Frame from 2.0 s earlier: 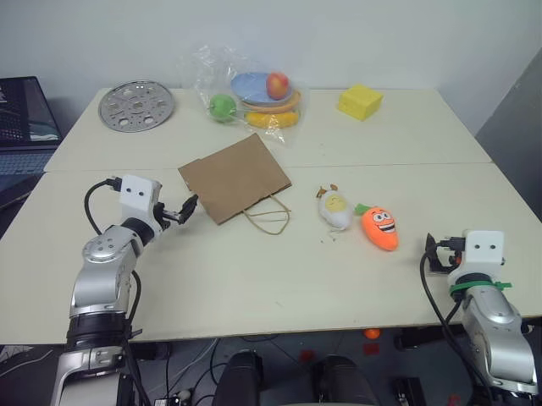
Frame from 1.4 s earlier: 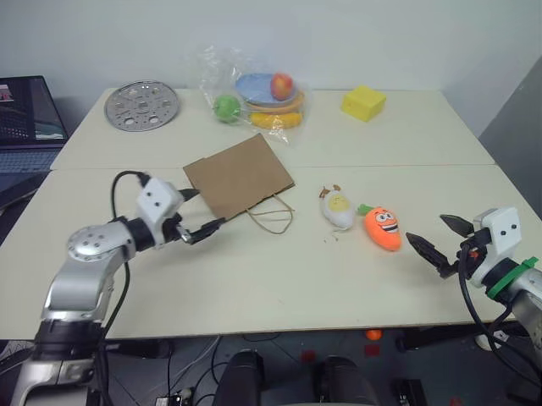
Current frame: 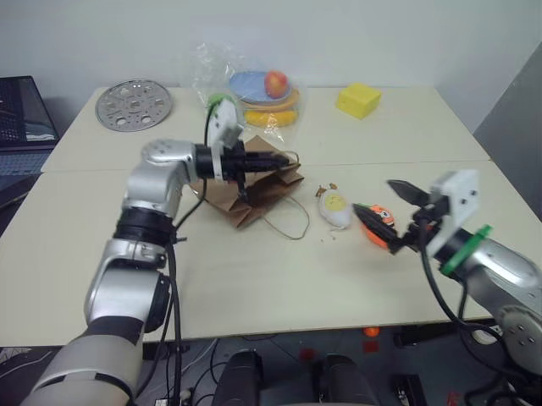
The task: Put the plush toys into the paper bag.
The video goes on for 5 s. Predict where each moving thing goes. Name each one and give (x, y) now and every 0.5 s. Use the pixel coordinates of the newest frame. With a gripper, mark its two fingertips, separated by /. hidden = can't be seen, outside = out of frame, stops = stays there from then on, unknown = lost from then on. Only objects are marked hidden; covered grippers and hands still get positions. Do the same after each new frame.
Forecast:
brown paper bag: (246, 182) (246, 183) (249, 197) (252, 177) (252, 166) stops
orange carrot plush toy: (378, 226) hidden (378, 226) (375, 224) (374, 223) (374, 223) (374, 223) (376, 222) (378, 221) (330, 175) (287, 174)
left gripper: (289, 162)/(288, 158) (287, 153)/(287, 150) (273, 132)/(271, 128) (249, 71)/(247, 67) (263, 118)/(261, 115) (270, 124)/(268, 120) (270, 124)/(268, 121) (269, 125)/(267, 122) (267, 126)/(265, 123) (272, 121)/(270, 118) (284, 117)/(283, 114)
right gripper: (352, 206)/(387, 181) (289, 181)/(298, 175) (278, 206)/(281, 203) (283, 213)/(286, 210) (268, 194)/(271, 190) (333, 169)/(345, 162) (371, 238)/(408, 230) (378, 237)/(401, 232) (391, 235)/(396, 233) (350, 191)/(356, 186) (303, 185)/(307, 180)

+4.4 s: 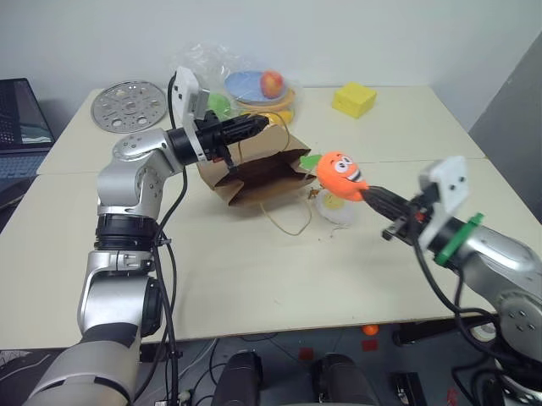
brown paper bag: (256, 167) (256, 167) (250, 175) (244, 179) (246, 176) (246, 176) (246, 176) (246, 176) (246, 176) (244, 177) (243, 180)
orange carrot plush toy: (339, 175) (293, 173) (265, 175) (257, 184) stops
white and yellow egg plush toy: (332, 206) hidden hidden hidden (332, 206) (332, 206) (329, 204) (342, 179) (319, 168) (282, 165) (270, 169)
left gripper: (269, 122)/(268, 118) (282, 118)/(280, 114) (293, 116)/(291, 113) (287, 113)/(285, 109) (276, 122)/(275, 118) (272, 124)/(271, 121) (270, 124)/(269, 121) (270, 124)/(268, 121) (273, 124)/(272, 121) (281, 127)/(279, 123) (286, 129)/(284, 126)
right gripper: (360, 193)/(366, 187) (310, 186)/(314, 181) (274, 180)/(278, 175) (262, 182)/(275, 162) (332, 201)/(361, 189) (333, 219)/(363, 207) (338, 218)/(347, 213) (357, 193)/(362, 189) (334, 179)/(338, 175) (292, 172)/(295, 168) (274, 173)/(283, 158)

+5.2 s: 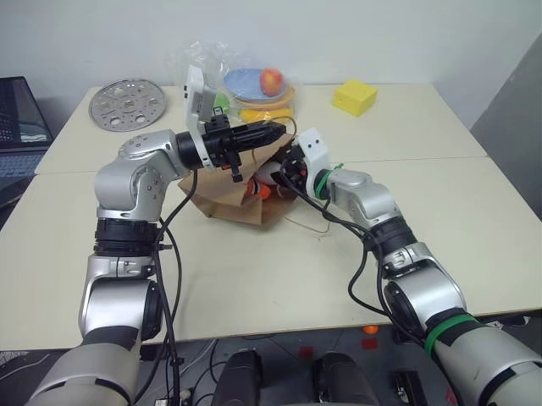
brown paper bag: (243, 182) (243, 183) (243, 184) (243, 184) (243, 184) (243, 184) (244, 184) (246, 183) (258, 178) (284, 189) (283, 188)
orange carrot plush toy: (256, 187) (253, 188) (249, 189) (249, 189) (248, 190) (247, 190) (249, 189) (251, 188) (269, 182) hidden hidden
white and yellow egg plush toy: (269, 173) (267, 175) (264, 177) (264, 177) (264, 177) (264, 177) (265, 176) (267, 175) (267, 162) hidden hidden
left gripper: (286, 129)/(285, 126) (284, 127)/(282, 124) (281, 124)/(279, 121) (278, 124)/(276, 120) (278, 120)/(276, 117) (279, 120)/(277, 117) (279, 121)/(277, 118) (279, 121)/(277, 118) (296, 91)/(295, 88) (317, 86)/(315, 83) (293, 123)/(285, 112)
right gripper: (271, 176)/(285, 154) (286, 197)/(307, 175) (304, 226)/(327, 209) (312, 224)/(319, 218) (326, 195)/(329, 192) (307, 217)/(321, 198) (296, 237)/(311, 218) (307, 224)/(311, 221) (313, 162)/(316, 158) (308, 136)/(313, 129) (302, 152)/(313, 134)

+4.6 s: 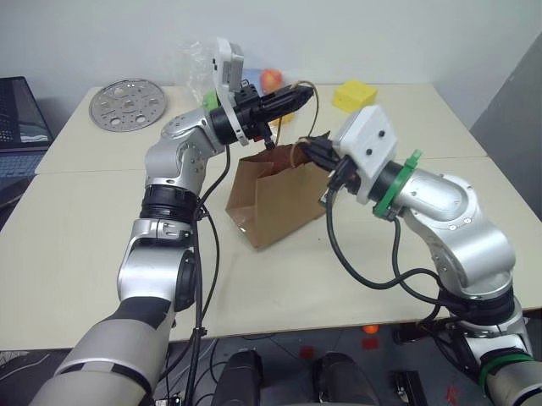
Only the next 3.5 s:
brown paper bag: (280, 189) (284, 187) (287, 185) (296, 183) (315, 181) (330, 188) (334, 200) (333, 200)
left gripper: (313, 91)/(312, 88) (288, 132)/(278, 118) (263, 172)/(245, 148) (264, 184)/(246, 161) (277, 171)/(269, 160) (291, 175)/(288, 171) (278, 185)/(272, 170) (246, 175)/(235, 142)
right gripper: (299, 145)/(303, 139) (303, 154)/(315, 133) (307, 163)/(326, 127) (327, 166)/(349, 126) (368, 164)/(391, 125) (396, 175)/(419, 138) (411, 196)/(435, 164) (426, 200)/(451, 173)

